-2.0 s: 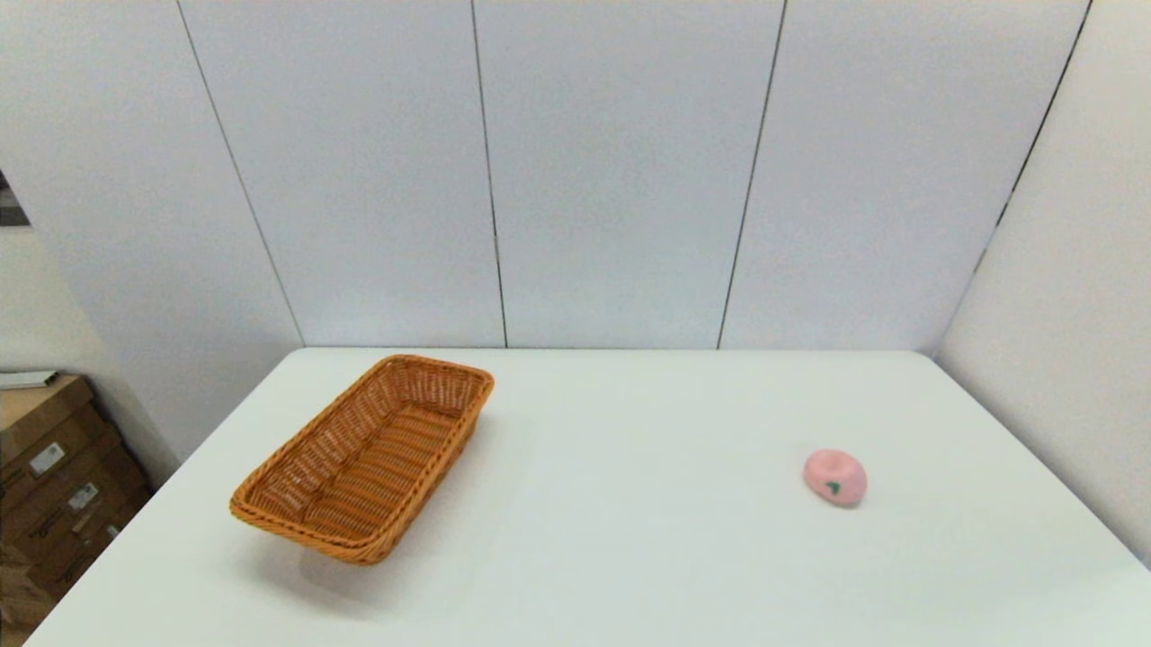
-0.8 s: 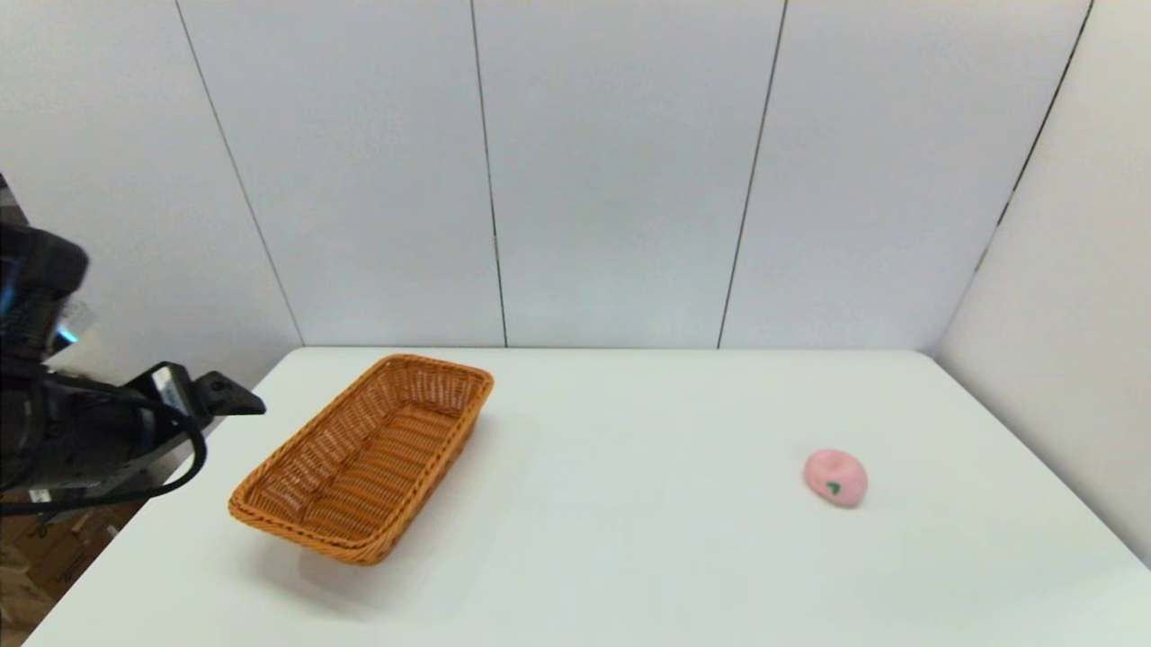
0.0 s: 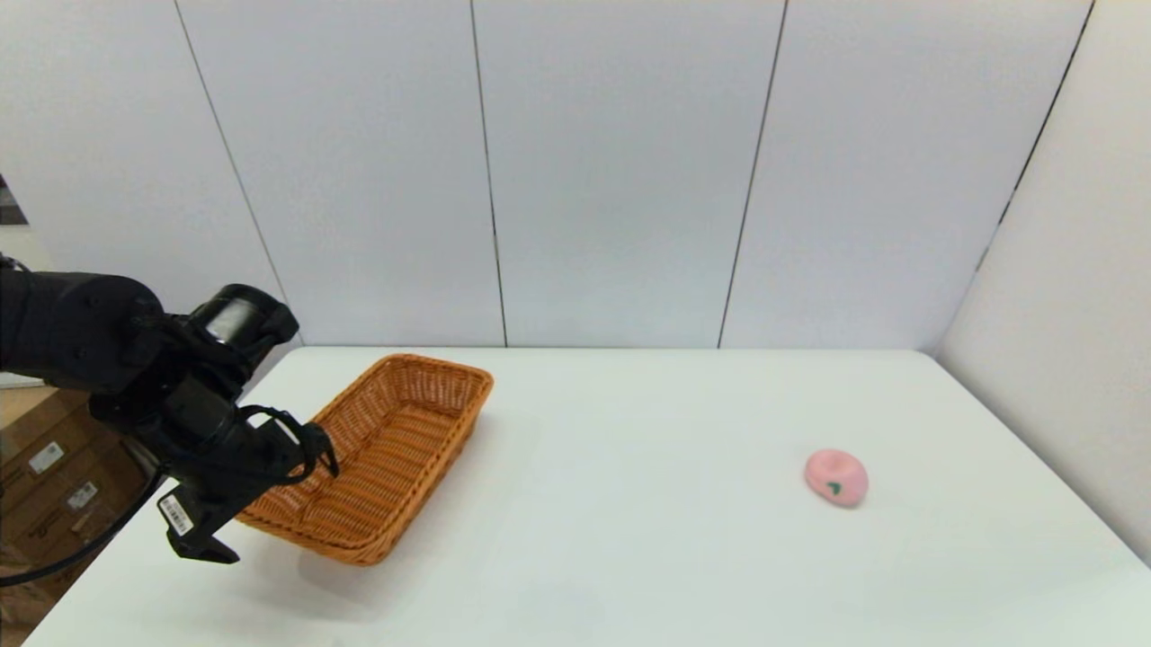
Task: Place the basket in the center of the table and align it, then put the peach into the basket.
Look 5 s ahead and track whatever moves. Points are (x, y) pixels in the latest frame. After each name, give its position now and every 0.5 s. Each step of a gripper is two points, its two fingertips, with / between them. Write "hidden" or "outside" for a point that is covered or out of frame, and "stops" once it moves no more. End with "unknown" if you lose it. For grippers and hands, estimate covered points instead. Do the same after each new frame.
brown wicker basket: (365, 458) (365, 458) (365, 458) (372, 455) (393, 435) (440, 399) (503, 408) (561, 465) (603, 494) (611, 509) (615, 516)
robot's left gripper: (248, 544)/(336, 467) (260, 569)/(342, 491) (274, 577)/(340, 511) (314, 549)/(326, 536) (336, 522)/(345, 511) (354, 446)/(361, 435) (404, 462)/(413, 454) (443, 494)/(454, 490) (488, 492)/(498, 490) (493, 504)/(512, 501) (465, 487)/(519, 477)

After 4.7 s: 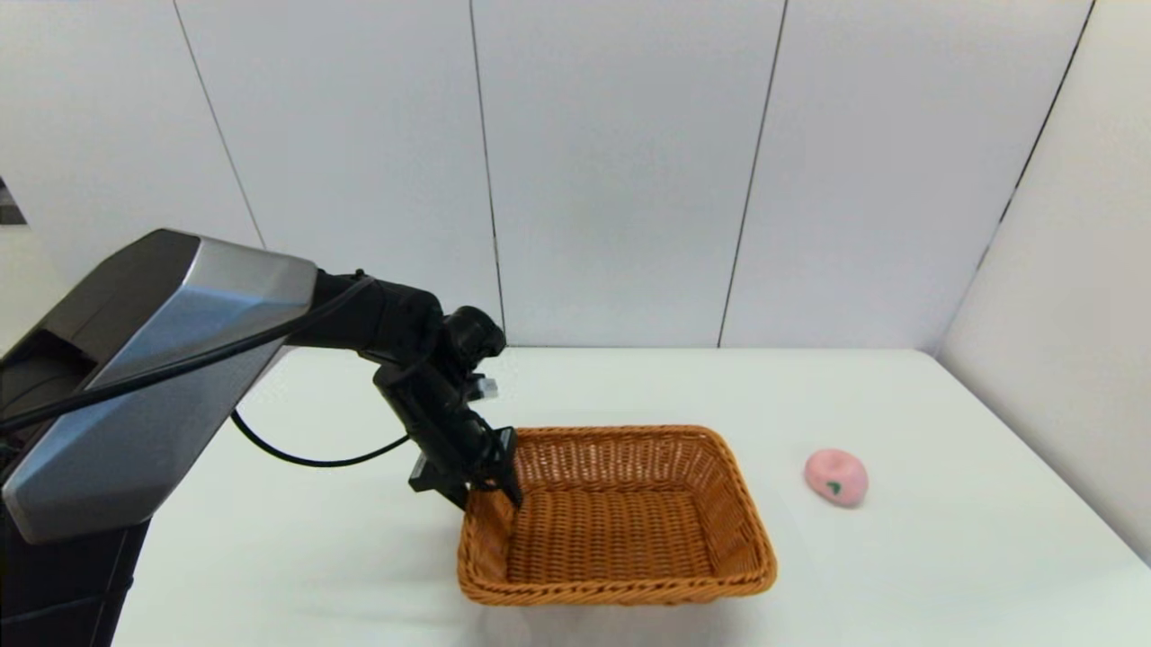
robot's left gripper: (483, 507)/(523, 500) (418, 440)/(478, 423) (248, 389)/(326, 359) (65, 397)/(182, 356) outside outside outside outside stops
robot's right gripper: outside outside outside outside outside outside outside outside outside (1019, 454)/(1135, 467) (849, 441)/(943, 455)

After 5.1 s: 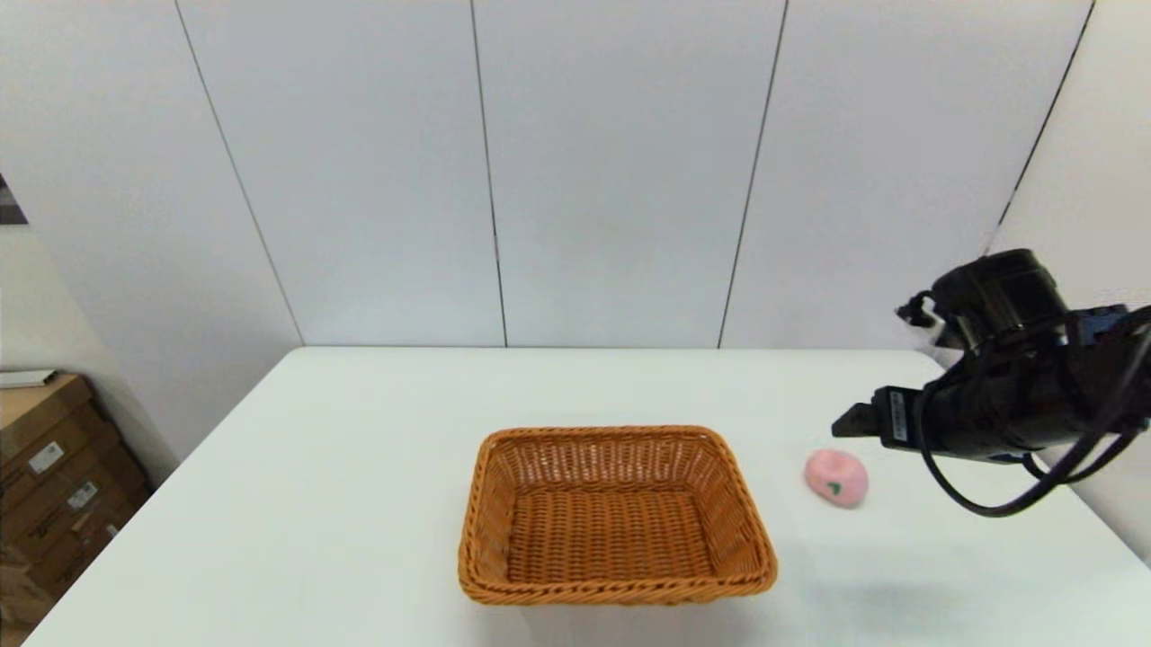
pink peach: (834, 476) (834, 476) (834, 476) (836, 475) (852, 446) (812, 439) (711, 454) (651, 495) (639, 527) stops
robot's right gripper: (838, 441)/(930, 454) (812, 448)/(896, 460) (801, 467)/(870, 479) (820, 481)/(830, 483) (844, 446)/(849, 447) (808, 439)/(813, 440) (700, 454)/(704, 454) (622, 499)/(656, 494) (614, 486)/(676, 478) (725, 386)/(796, 399) (881, 362)/(956, 383)

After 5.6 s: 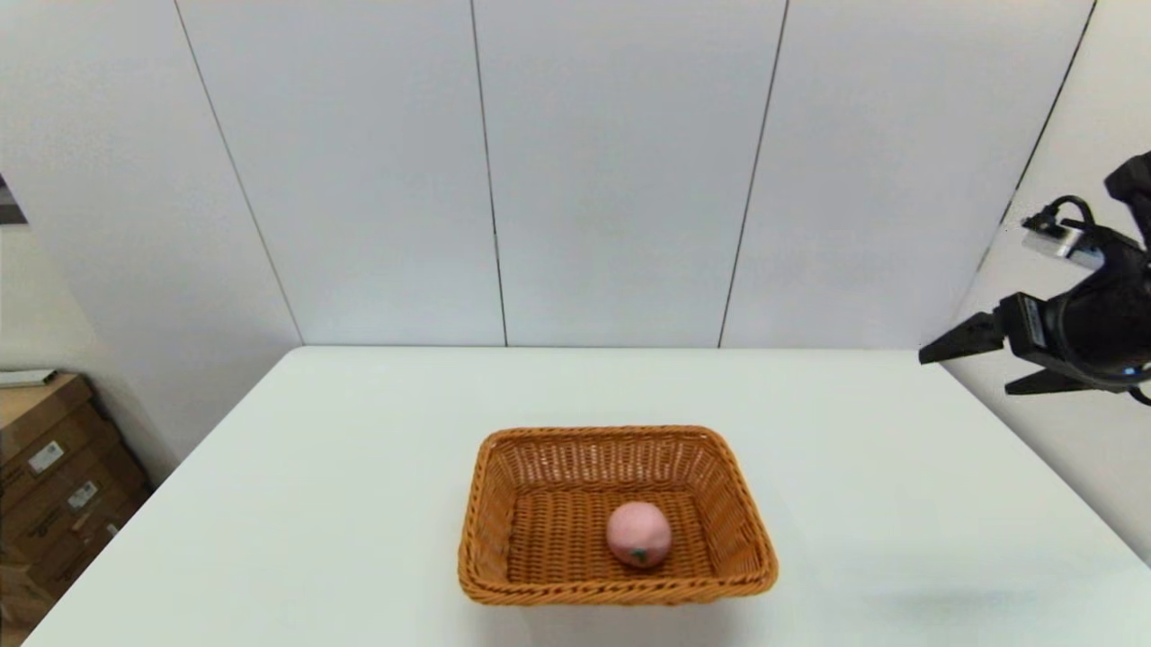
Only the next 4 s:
robot's right gripper: (922, 368)/(1001, 397) (1037, 464)/(1097, 486) outside outside outside outside outside stops

